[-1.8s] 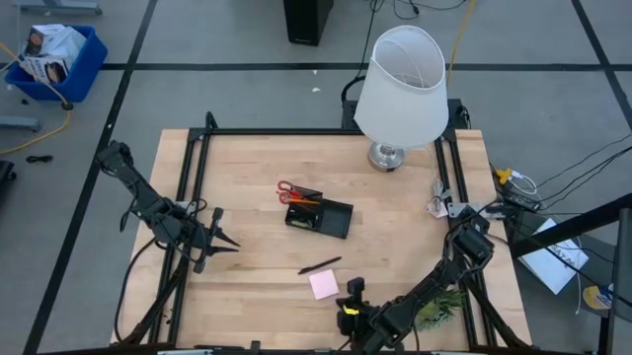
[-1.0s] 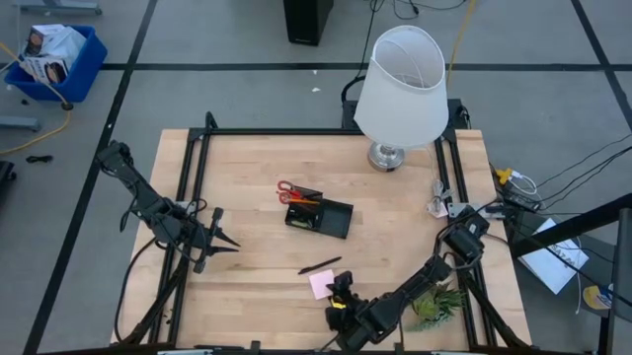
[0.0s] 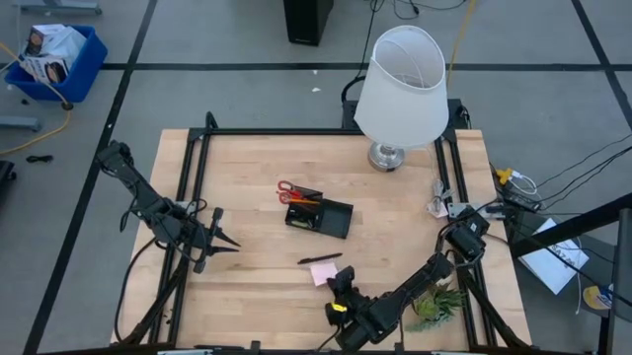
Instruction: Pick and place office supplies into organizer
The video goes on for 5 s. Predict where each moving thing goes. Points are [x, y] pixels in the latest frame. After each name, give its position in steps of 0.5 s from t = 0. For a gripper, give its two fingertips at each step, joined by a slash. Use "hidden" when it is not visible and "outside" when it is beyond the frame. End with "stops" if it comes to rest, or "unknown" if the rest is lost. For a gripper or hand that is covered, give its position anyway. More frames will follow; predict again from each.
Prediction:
pink sticky note pad: [325, 273] [327, 247] [330, 220] [334, 219] stops
robot's right gripper: [328, 278]/[328, 278] [327, 258]/[327, 258] [331, 220]/[331, 220] [335, 225]/[335, 224] [331, 231]/[332, 221] [326, 258]/[326, 246] [301, 272]/[300, 261] [303, 266]/[301, 257] [303, 267]/[302, 258] [305, 262]/[305, 261] [295, 263]/[295, 263]

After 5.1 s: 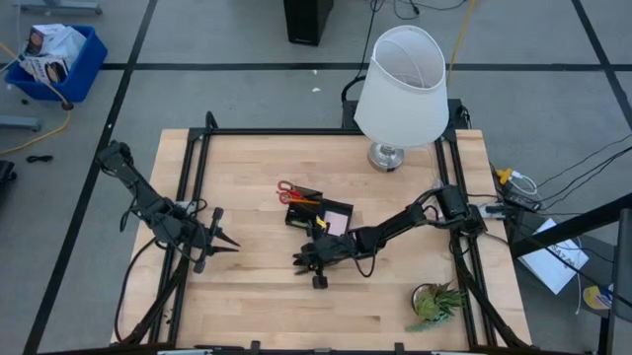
black pen: [315, 267] [317, 263] [317, 263] [317, 263] [316, 263] [315, 263] [308, 259] [300, 238] [297, 208] [294, 195] [293, 185]
robot's right gripper: [293, 263]/[293, 263] [296, 280]/[296, 278] [300, 285]/[296, 271] [301, 282]/[299, 273] [307, 274]/[307, 273] [297, 274]/[297, 272] [291, 271]/[291, 269] [281, 245]/[281, 243] [282, 200]/[282, 198] [273, 187]/[273, 185] [274, 181]/[275, 179]

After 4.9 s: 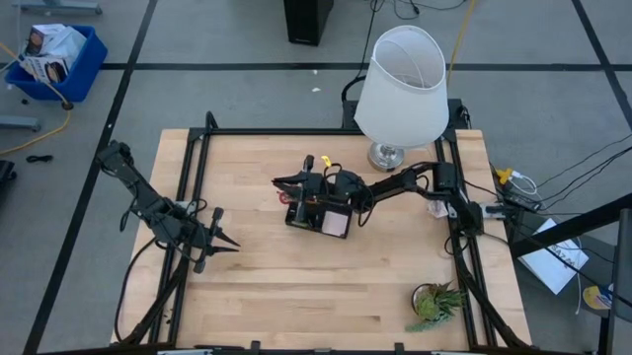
robot's right gripper: [274, 181]/[275, 179] [274, 182]/[275, 178] [273, 183]/[274, 180] [265, 199]/[267, 192] [278, 200]/[280, 194] [280, 209]/[283, 195] [278, 206]/[281, 193] [276, 201]/[278, 192] [275, 193]/[275, 192] [282, 192]/[282, 191] [291, 195]/[291, 195]

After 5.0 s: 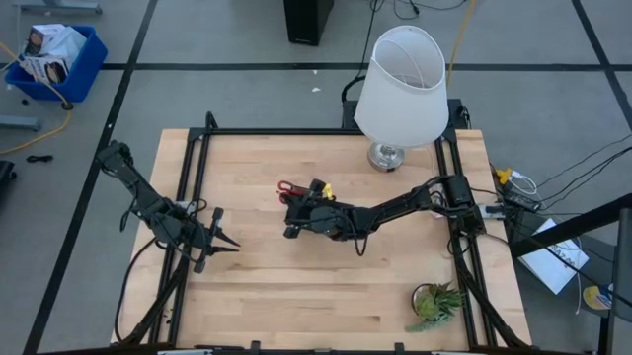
black desk organizer: [320, 213] [324, 223] stops
red-handled scissors: [294, 193] [295, 211] stops
robot's left gripper: [240, 247]/[239, 251] [240, 247]/[239, 251] [240, 247]/[239, 251] [240, 247]/[239, 251] [240, 247]/[239, 251] [240, 247]/[239, 251] [240, 247]/[239, 251] [240, 247]/[239, 251] [238, 250]/[236, 254] [237, 241]/[236, 244] [245, 265]/[243, 268]
robot's right gripper: [291, 195]/[291, 195] [283, 219]/[283, 218] [288, 218]/[289, 215] [291, 245]/[291, 236] [344, 233]/[344, 228] [378, 217]/[378, 213] [393, 205]/[393, 202] [392, 220]/[392, 216] [393, 212]/[393, 208] stops

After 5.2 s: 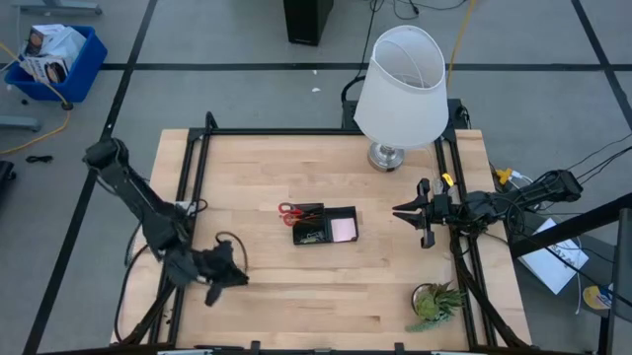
robot's left gripper: [249, 278]/[248, 282] [232, 297]/[233, 301] [226, 318]/[225, 323] [228, 324]/[226, 334] [228, 338]/[225, 353] [229, 338]/[226, 352] [234, 333]/[232, 346] [237, 328]/[236, 342] [237, 322]/[235, 335] [239, 321]/[238, 329] [240, 324]/[240, 327]

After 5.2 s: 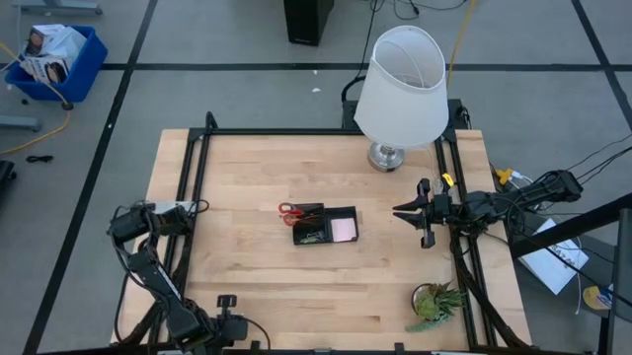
robot's left gripper: [241, 323]/[240, 327] [247, 319]/[247, 323] [265, 289]/[265, 292] [276, 252]/[277, 253] [303, 229]/[304, 231] [320, 214]/[320, 215] [313, 200]/[313, 202] [317, 195]/[317, 197] [323, 200]/[323, 202] [323, 201]/[323, 205] [318, 193]/[318, 197]

